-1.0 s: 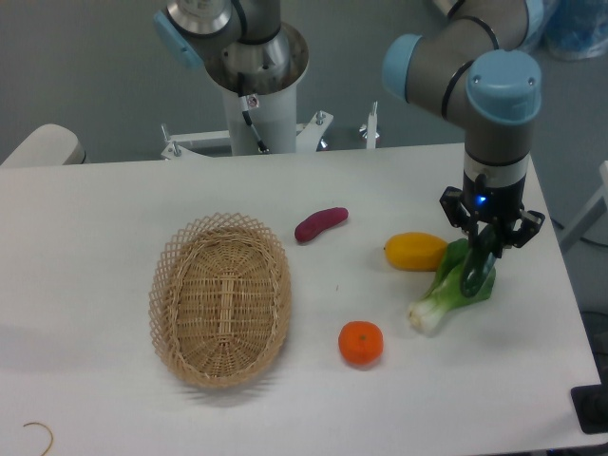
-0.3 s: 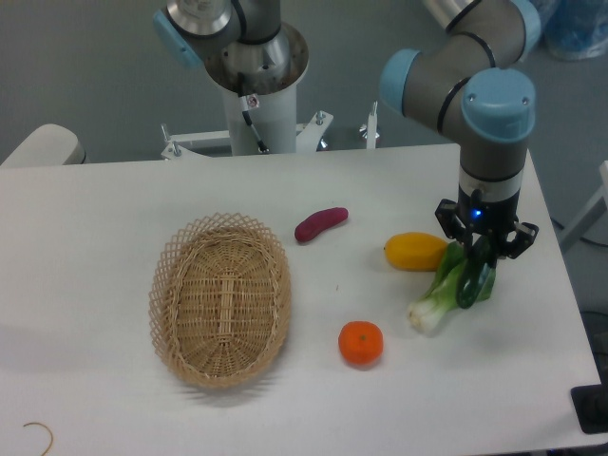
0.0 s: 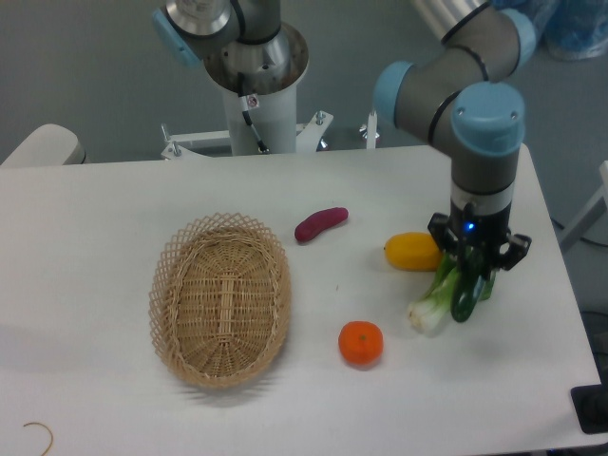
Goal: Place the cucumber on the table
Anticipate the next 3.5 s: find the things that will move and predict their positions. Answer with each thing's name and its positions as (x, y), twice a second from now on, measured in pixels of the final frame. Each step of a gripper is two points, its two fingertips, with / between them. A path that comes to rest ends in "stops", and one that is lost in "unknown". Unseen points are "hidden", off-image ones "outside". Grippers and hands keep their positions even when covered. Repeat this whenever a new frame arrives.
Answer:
green cucumber: (470, 283) (432, 368) (414, 389) (414, 382) (418, 380) (422, 378) stops
gripper: (484, 270)/(469, 265) (446, 356)/(430, 350) (421, 391)/(410, 381) (420, 383)/(409, 373) (425, 380)/(414, 369) (449, 383)/(407, 348) (531, 332)/(476, 304) (565, 216)/(515, 183)

